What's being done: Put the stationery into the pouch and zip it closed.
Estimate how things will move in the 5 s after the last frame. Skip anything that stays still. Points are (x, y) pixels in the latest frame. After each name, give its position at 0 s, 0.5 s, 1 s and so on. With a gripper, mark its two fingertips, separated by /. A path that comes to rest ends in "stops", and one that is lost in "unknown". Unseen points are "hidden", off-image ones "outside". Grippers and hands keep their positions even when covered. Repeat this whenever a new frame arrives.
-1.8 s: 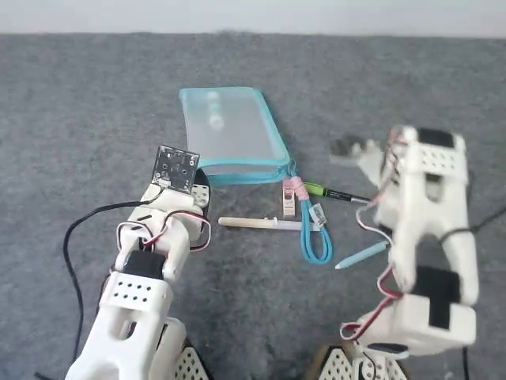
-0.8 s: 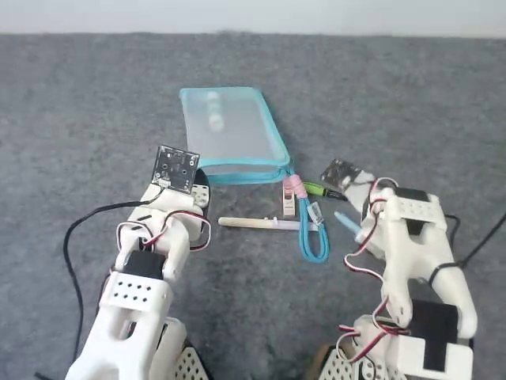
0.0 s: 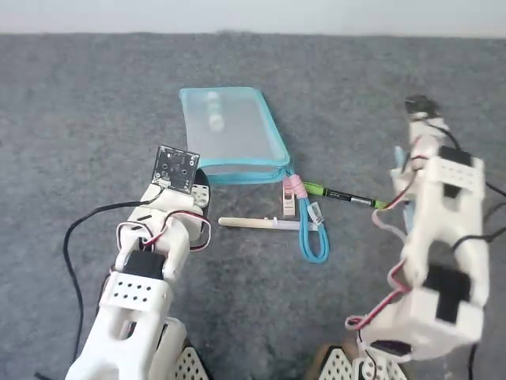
blue mesh zipper pouch: (234, 135) (234, 135) (234, 135) (234, 135) (234, 135) (234, 135) (234, 135) (234, 134) (238, 137) (244, 140) (241, 142)
light blue pen: (406, 196) (427, 205) (429, 207) (433, 210) (414, 196) (340, 211) (315, 224) (303, 200) (290, 179) (277, 160) (263, 148)
white and green glue stick: (214, 111) (214, 111) (214, 111) (214, 111) (214, 111) (214, 111) (214, 111) (214, 111) (222, 111) (231, 112) (235, 112)
left gripper: (198, 169)/(195, 167) (198, 169)/(195, 167) (198, 169)/(195, 167) (198, 169)/(195, 167) (198, 169)/(195, 167) (198, 169)/(195, 167) (198, 169)/(195, 167) (202, 169)/(198, 167) (210, 172)/(206, 170) (217, 176)/(213, 174) (212, 177)/(207, 175)
right gripper: (403, 205)/(413, 203) (423, 212)/(432, 211) (424, 219)/(435, 220) (428, 223)/(438, 224) (414, 221)/(425, 218) (347, 230)/(356, 223) (326, 241)/(334, 234) (311, 216)/(319, 210) (297, 198)/(308, 190) (282, 182)/(297, 172) (286, 179)/(304, 168)

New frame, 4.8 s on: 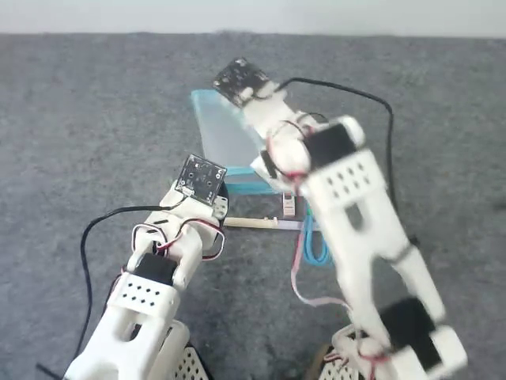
blue mesh zipper pouch: (247, 142) (231, 142) (216, 142) (214, 140) (214, 140) (214, 140) (214, 140) (216, 140) stops
light blue pen: (269, 148) (255, 147) (242, 146) (244, 145) stops
green and black marker: hidden hidden (340, 196) (340, 196) (342, 196) (352, 197) (354, 198) (354, 198) (353, 199) (352, 199) (362, 200)
white and green glue stick: (236, 112) (233, 112) (229, 112) stops
left gripper: (222, 179)/(218, 177) (196, 175)/(191, 173) (169, 172)/(164, 170) (172, 172)/(168, 170) (172, 172)/(168, 170) (172, 172)/(168, 170) (172, 172)/(168, 170) (175, 172)/(170, 170) stops
right gripper: (274, 173)/(291, 161) (306, 189)/(324, 179) (338, 205)/(357, 196) (344, 211)/(360, 198) (356, 209)/(367, 197) (356, 212)/(365, 207) (354, 210)/(366, 206) (358, 206)/(376, 202) (355, 213)/(376, 208) (350, 220)/(365, 216) (361, 221)/(371, 218)

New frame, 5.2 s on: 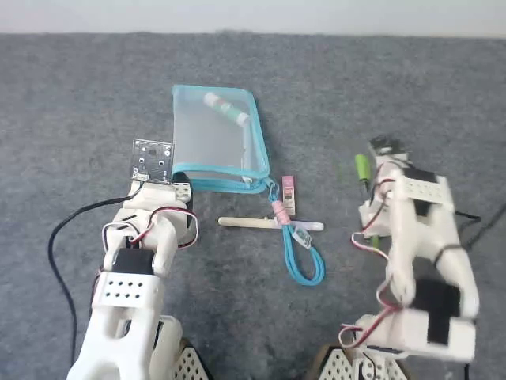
blue mesh zipper pouch: (218, 139) (220, 139) (225, 139) (238, 142) (251, 145) (244, 142) (233, 140) (203, 137) (193, 136) stops
light blue pen: (247, 144) (249, 143) (251, 142) hidden hidden hidden (261, 144) (232, 138) (222, 137) stops
green and black marker: (368, 201) (323, 212) (285, 215) (280, 192) (274, 168) (260, 153) (241, 138) (202, 123) (192, 120) stops
white and green glue stick: (227, 109) (228, 109) (231, 109) (242, 110) (252, 111) (247, 110) (237, 108) (211, 107) (202, 107) stops
left gripper: (179, 172)/(174, 170) (183, 171)/(178, 169) (190, 172)/(186, 170) (213, 179)/(208, 177) (235, 187)/(231, 184) (219, 180)/(215, 178) (200, 172)/(195, 171) (162, 164)/(158, 163) (149, 162)/(145, 161) stops
right gripper: (367, 221)/(377, 218) (336, 235)/(344, 229) (308, 239)/(315, 231) (293, 209)/(301, 201) (277, 179)/(287, 171) (292, 193)/(308, 185) (304, 207)/(325, 198) (304, 222)/(324, 212) (305, 227)/(323, 215) (305, 236)/(318, 220) (303, 233)/(311, 221)

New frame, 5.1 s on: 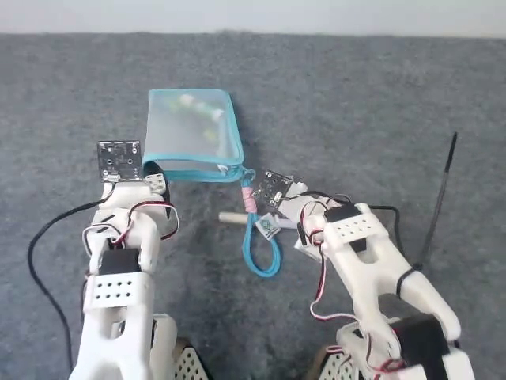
blue mesh zipper pouch: (194, 136) (194, 136) (194, 136) (194, 136) (194, 136) (194, 136) (194, 136) (195, 136) (195, 136) (208, 133) (228, 136)
light blue pen: (223, 137) (223, 137) (223, 137) (223, 137) (223, 137) (223, 137) (223, 137) (224, 137) (225, 137) (238, 134) (247, 133)
green and black marker: (191, 120) (191, 120) (191, 120) (191, 120) (191, 120) (191, 120) (191, 120) (192, 120) (192, 120) (203, 118) (220, 118)
cream and lilac pen: (270, 222) (273, 213) (304, 192) (312, 188) (326, 191) (339, 194) (348, 195) (349, 195) (350, 194) (310, 206) (281, 200)
pink eraser: hidden hidden (307, 182) (312, 179) (316, 176) (321, 173) stops
white and green glue stick: (202, 107) (202, 107) (202, 107) (202, 107) (202, 107) (202, 107) (202, 107) (202, 107) (202, 107) (211, 105) (229, 105)
left gripper: (150, 161)/(145, 161) (152, 161)/(147, 161) (152, 161)/(147, 161) (152, 161)/(147, 161) (152, 161)/(147, 161) (152, 161)/(147, 161) (152, 161)/(147, 161) (153, 161)/(148, 161) (154, 161)/(149, 161) (178, 162)/(174, 161) (206, 170)/(201, 168)
right gripper: (303, 232)/(309, 221) (299, 234)/(305, 226) (325, 221)/(333, 215) (330, 211)/(339, 205) (335, 212)/(347, 207) (340, 212)/(354, 208) (343, 212)/(359, 209) (346, 210)/(358, 208) (349, 209)/(358, 207) (322, 226)/(330, 220) (300, 222)/(307, 215)

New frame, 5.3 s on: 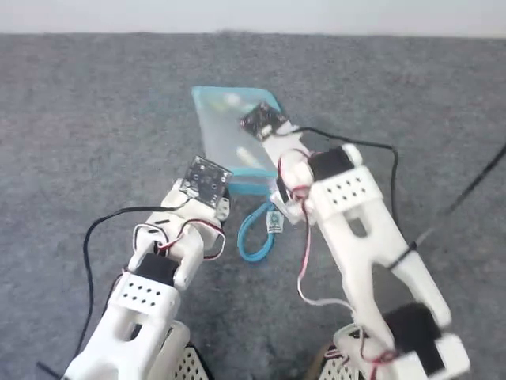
light blue pen: hidden hidden hidden (277, 146) (266, 146) (266, 146) (266, 146) (266, 146) (266, 146) (271, 146) (277, 147)
cream and lilac pen: (274, 179) (273, 173) (260, 145) (244, 132) (234, 131) (234, 131) (234, 131) (234, 131) (234, 131) (237, 131) (241, 130)
left gripper: (225, 180)/(221, 177) (231, 183)/(227, 180) (230, 183)/(226, 181) (218, 177)/(214, 175) (196, 169)/(192, 168) (196, 169)/(192, 168) (198, 170)/(194, 168) (198, 170)/(195, 169) (198, 170)/(195, 169) (206, 173)/(202, 171) (216, 177)/(212, 175)
right gripper: (289, 200)/(297, 193) (274, 182)/(284, 174) (269, 167)/(286, 157) (295, 169)/(315, 160) (315, 188)/(334, 179) (321, 182)/(338, 173) (321, 180)/(333, 171) (346, 183)/(359, 179) (349, 182)/(361, 179) (331, 193)/(343, 189) (311, 208)/(321, 201)

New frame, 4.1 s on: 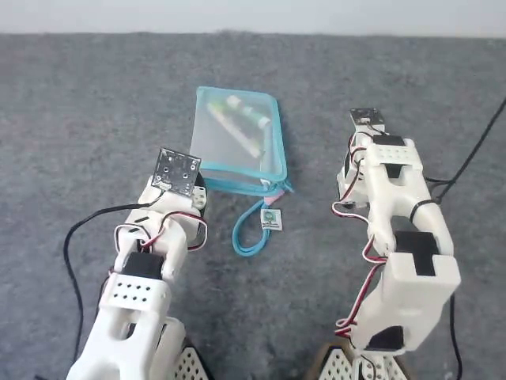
blue mesh zipper pouch: (238, 141) (243, 142) (249, 142) (254, 143) (248, 142) (242, 140) (236, 139) stops
light blue pen: (266, 146) (272, 146) (278, 147) (285, 147) hidden hidden hidden hidden (265, 141) stops
green and black marker: (234, 125) (238, 125) (242, 125) (246, 124) (240, 124) (234, 124) (228, 123) stops
cream and lilac pen: (234, 131) (238, 131) (241, 130) (245, 130) (240, 129) (235, 128) (229, 127) stops
pink eraser: hidden hidden hidden (278, 213) (271, 191) (264, 170) (256, 148) (252, 150) stops
white and green glue stick: (248, 112) (251, 112) (255, 112) (258, 112) (251, 110) (244, 108) (237, 107) stops
left gripper: (198, 170)/(195, 169) (208, 174)/(204, 172) (218, 178)/(214, 175) (228, 181)/(224, 179) (226, 181)/(222, 179) (224, 181)/(220, 178) (222, 180)/(218, 178) (215, 178)/(211, 175) (210, 176)/(206, 173) stops
right gripper: (348, 181)/(361, 179) (327, 196)/(339, 191) (307, 211)/(317, 203) (286, 226)/(295, 215) (281, 207)/(293, 197) (275, 188)/(290, 178) (270, 169)/(288, 159) (294, 180)/(312, 173) (314, 193)/(332, 187) (317, 211)/(334, 206) (328, 226)/(345, 222)

